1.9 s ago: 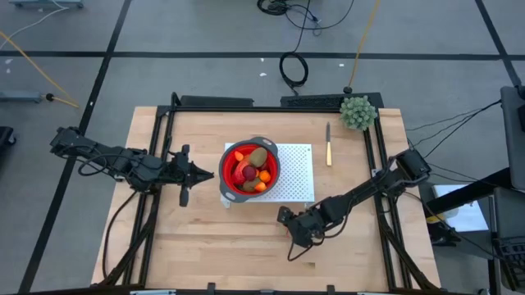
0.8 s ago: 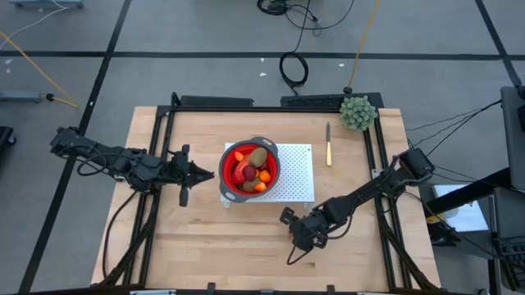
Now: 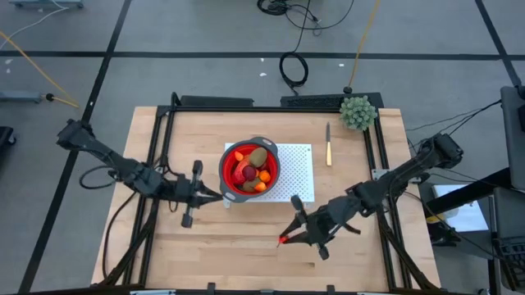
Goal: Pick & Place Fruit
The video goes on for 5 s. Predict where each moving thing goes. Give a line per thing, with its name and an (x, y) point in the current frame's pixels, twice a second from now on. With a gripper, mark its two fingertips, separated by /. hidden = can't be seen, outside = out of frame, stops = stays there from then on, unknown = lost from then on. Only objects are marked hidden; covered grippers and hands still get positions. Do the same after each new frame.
red-orange strawberry: (283, 239) (272, 220) (267, 202) (265, 204) (261, 206) (261, 206) (262, 205) (262, 200) (255, 174) (244, 164) (240, 168)
robot's left gripper: (224, 197)/(224, 198) (242, 203)/(242, 205) (252, 201)/(253, 206) (258, 191)/(259, 212) (260, 194)/(260, 212) (261, 196)/(260, 208) (262, 204)/(262, 205) (263, 199)/(263, 199) (258, 178)/(258, 178) (243, 161)/(243, 161) (242, 167)/(242, 167)
robot's right gripper: (283, 242)/(280, 237) (274, 222)/(272, 217) (268, 203)/(266, 198) (266, 205)/(265, 200) (262, 207)/(261, 202) (262, 207)/(261, 202) (262, 207)/(261, 202) (263, 211)/(261, 199) (281, 215)/(277, 199) (294, 218)/(293, 215) (310, 209)/(310, 209)

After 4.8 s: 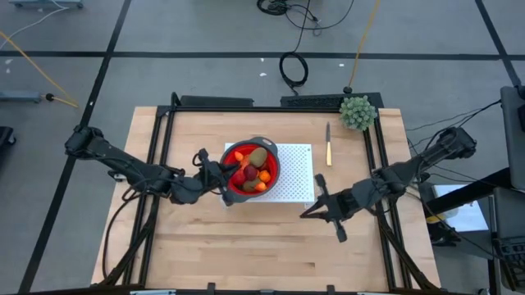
red-orange strawberry: (240, 166) (239, 170) (238, 173) (239, 182) stops
robot's left gripper: (241, 164)/(242, 164) (241, 168)/(241, 168) (241, 170)/(241, 170) (239, 168)/(242, 172) (229, 158)/(233, 166) (219, 164)/(219, 165) (213, 168)/(213, 168) (206, 173)/(206, 173) (204, 176)/(204, 176) stops
robot's right gripper: (300, 216)/(300, 216) (322, 202)/(322, 201) (326, 194)/(326, 194) (328, 193)/(328, 193) (324, 196)/(324, 196) (322, 167)/(322, 167) (318, 157)/(318, 157) (322, 146)/(322, 146) (331, 141)/(332, 140) (334, 141)/(339, 137) (331, 145)/(340, 140)

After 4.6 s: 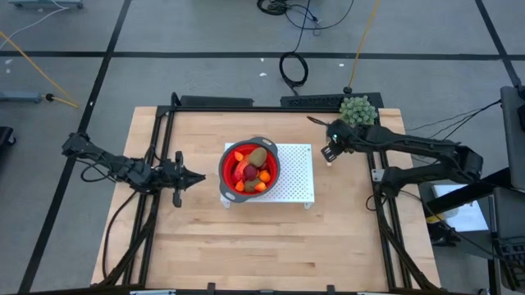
robot's right gripper: (332, 143)/(338, 139) (330, 147)/(339, 142) (327, 148)/(336, 144) (327, 149)/(335, 145) (331, 156)/(339, 153) (332, 153)/(337, 152) (334, 150)/(336, 150) (336, 146)/(338, 146) (337, 143)/(339, 143) (334, 134)/(336, 134) (325, 141)/(327, 140)

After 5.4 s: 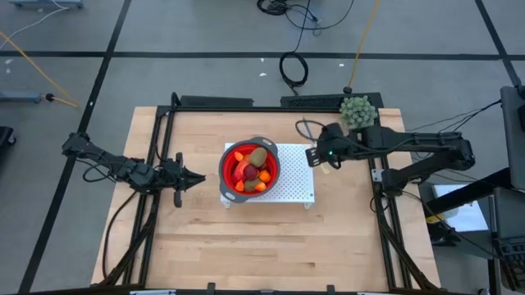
knife with cream handle: (316, 146) (308, 156) (300, 165) (300, 167) (300, 167) (299, 166) (299, 168) (297, 169) (296, 169) (293, 170) (290, 171)
robot's right gripper: (317, 151)/(319, 150) (311, 168)/(313, 167) (300, 172)/(303, 172) (302, 174)/(304, 174) (300, 172)/(302, 172) (296, 173)/(298, 173) (299, 173)/(301, 173) (298, 174)/(301, 174) (296, 174)/(300, 174) (292, 175)/(295, 175) (288, 175)/(292, 174)

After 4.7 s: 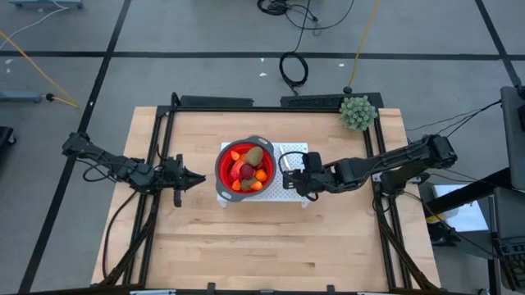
robot's right gripper: (290, 175)/(293, 174) (288, 175)/(291, 174) (288, 175)/(291, 174) (287, 174)/(292, 174) (284, 176)/(291, 174) (297, 184)/(301, 178) (305, 195)/(306, 186) (306, 181)/(306, 181) (302, 181)/(302, 181) (299, 184)/(299, 184) (299, 185)/(299, 185)

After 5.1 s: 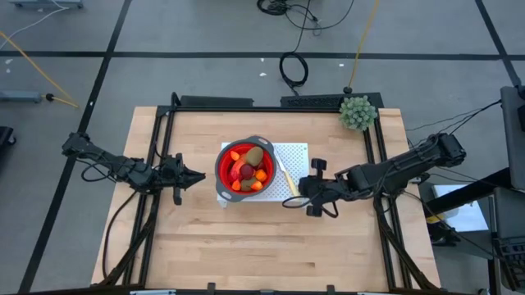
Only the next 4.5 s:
robot's right gripper: (299, 185)/(299, 185) (298, 189)/(298, 189) (296, 192)/(296, 192) (293, 194)/(293, 194) (289, 182)/(289, 182) (287, 174)/(287, 174) (285, 177)/(285, 177) (294, 185)/(294, 185) (297, 191)/(297, 191) (298, 197)/(298, 197)

